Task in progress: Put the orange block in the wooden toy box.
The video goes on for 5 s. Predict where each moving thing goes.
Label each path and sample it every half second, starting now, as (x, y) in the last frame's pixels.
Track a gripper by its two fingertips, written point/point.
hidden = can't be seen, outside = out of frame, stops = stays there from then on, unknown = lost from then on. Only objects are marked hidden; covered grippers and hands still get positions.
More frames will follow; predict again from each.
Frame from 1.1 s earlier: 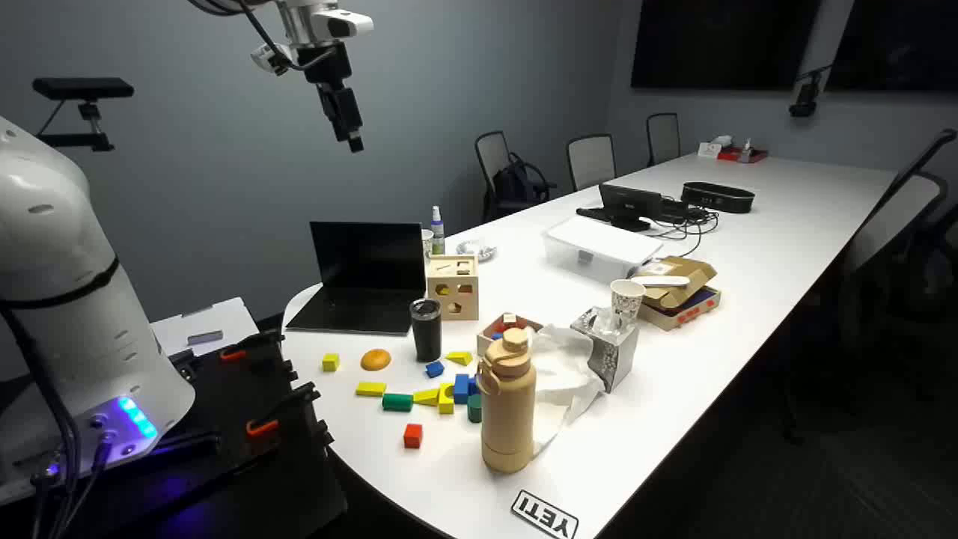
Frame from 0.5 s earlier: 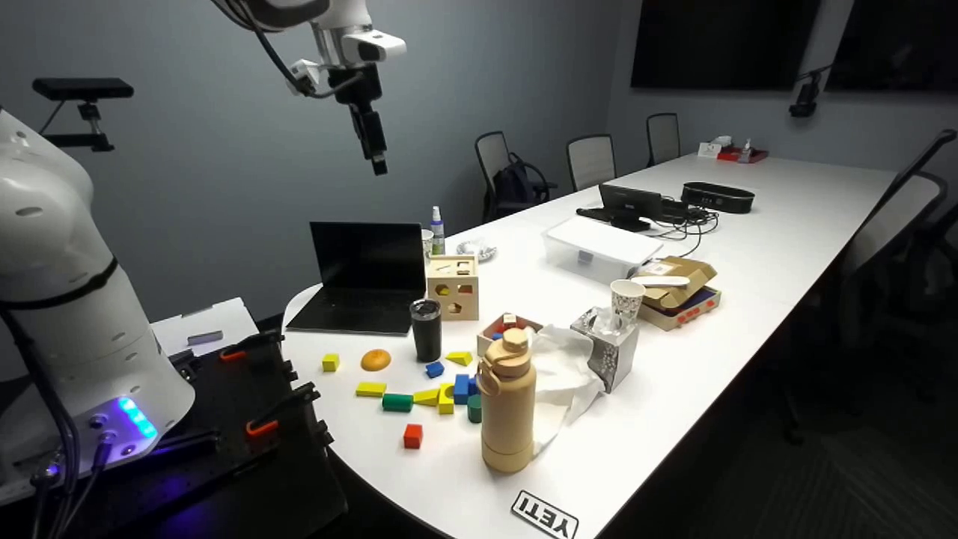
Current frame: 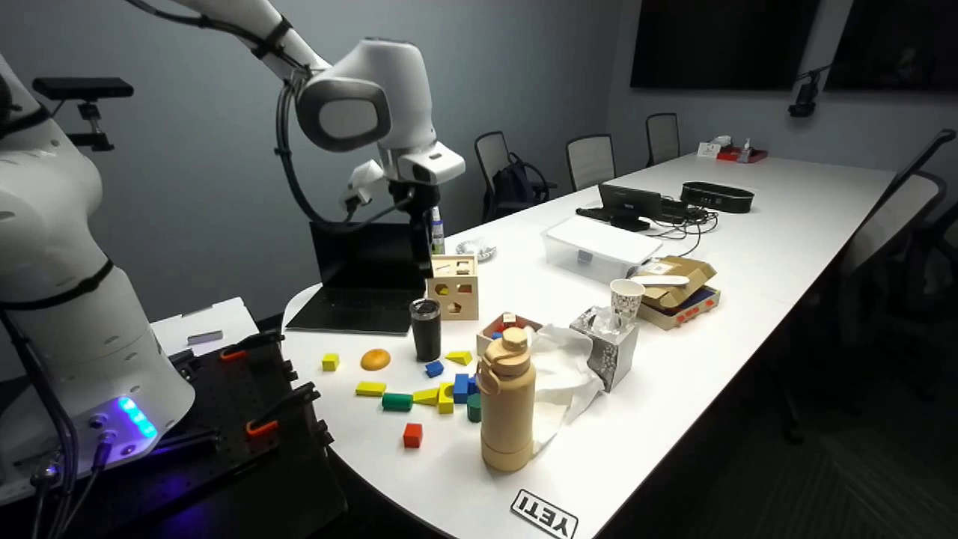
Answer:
orange block: (413, 436) (413, 436) (413, 436) (413, 436) (413, 436) (414, 434) (416, 433) (413, 414) (414, 348) (431, 285) (444, 260)
gripper: (430, 277)/(430, 251) (392, 362)/(407, 332) (381, 404)/(404, 371) (387, 433)/(414, 397) (406, 443)/(432, 407) (405, 448)/(430, 413) (411, 444)/(423, 428) (410, 429)/(418, 417) (411, 357)/(416, 348) (436, 288)/(436, 282) (447, 263)/(445, 258)

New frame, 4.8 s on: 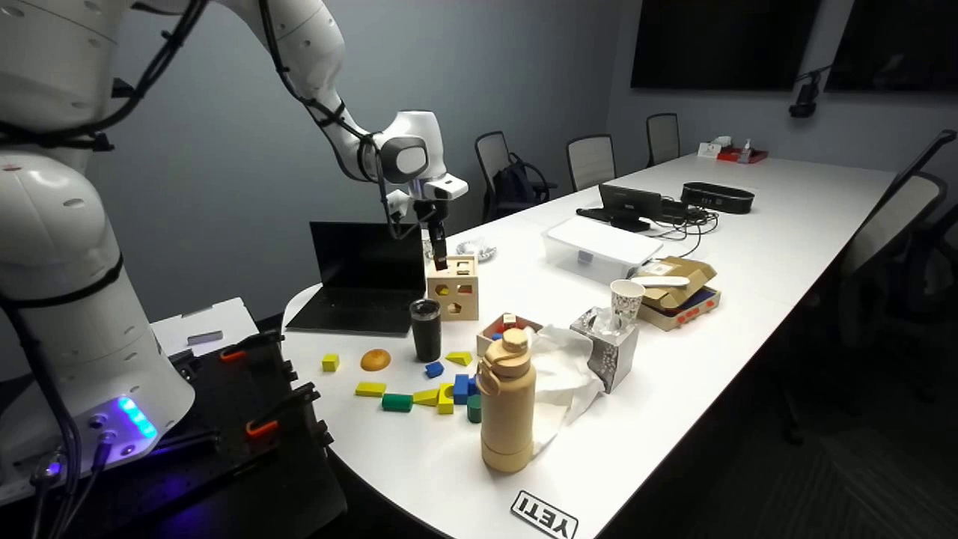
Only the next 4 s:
orange block: (440, 264) (450, 256) (457, 255) (460, 258) (464, 260) hidden hidden hidden hidden
gripper: (444, 268)/(442, 262) (453, 260)/(450, 255) (459, 257)/(456, 252) (462, 260)/(459, 255) (466, 263)/(463, 258) (466, 265)/(463, 260) (467, 267)/(461, 255) (477, 259)/(470, 246) (466, 243)/(460, 231)

